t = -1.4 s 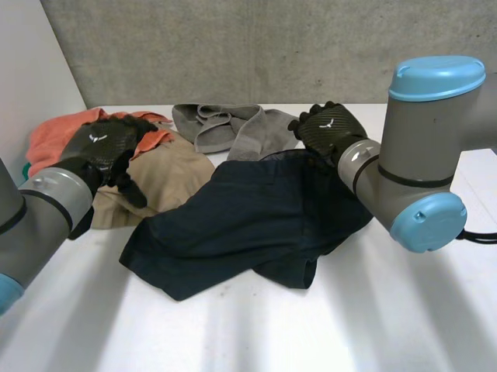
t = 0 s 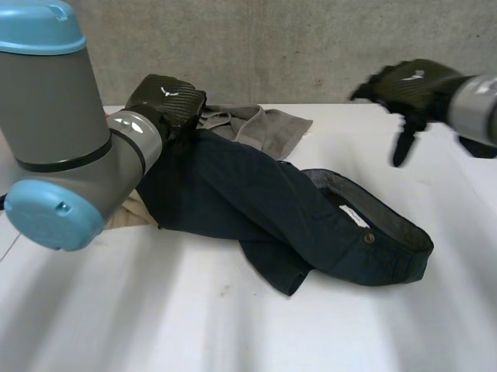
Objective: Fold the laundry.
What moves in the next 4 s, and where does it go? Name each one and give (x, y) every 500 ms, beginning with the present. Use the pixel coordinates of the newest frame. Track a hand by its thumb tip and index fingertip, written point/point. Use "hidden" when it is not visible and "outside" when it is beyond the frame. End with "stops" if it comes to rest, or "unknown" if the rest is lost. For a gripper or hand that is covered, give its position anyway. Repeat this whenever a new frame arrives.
dark navy shorts: (273, 213) (253, 124) (231, 65) (230, 118) (248, 236) (248, 236) (248, 236) (268, 258) (280, 271)
left robot hand: (185, 145)/(200, 129) outside outside outside (185, 118)/(193, 52) (152, 168)/(172, 93) (158, 340)/(187, 279) (161, 357)/(189, 315) (163, 367)/(190, 337)
right robot hand: (397, 164)/(352, 98) outside outside outside (330, 119)/(331, 47) (363, 177)/(334, 115) (368, 297)/(329, 250) (405, 305)/(371, 274) (427, 310)/(396, 288)

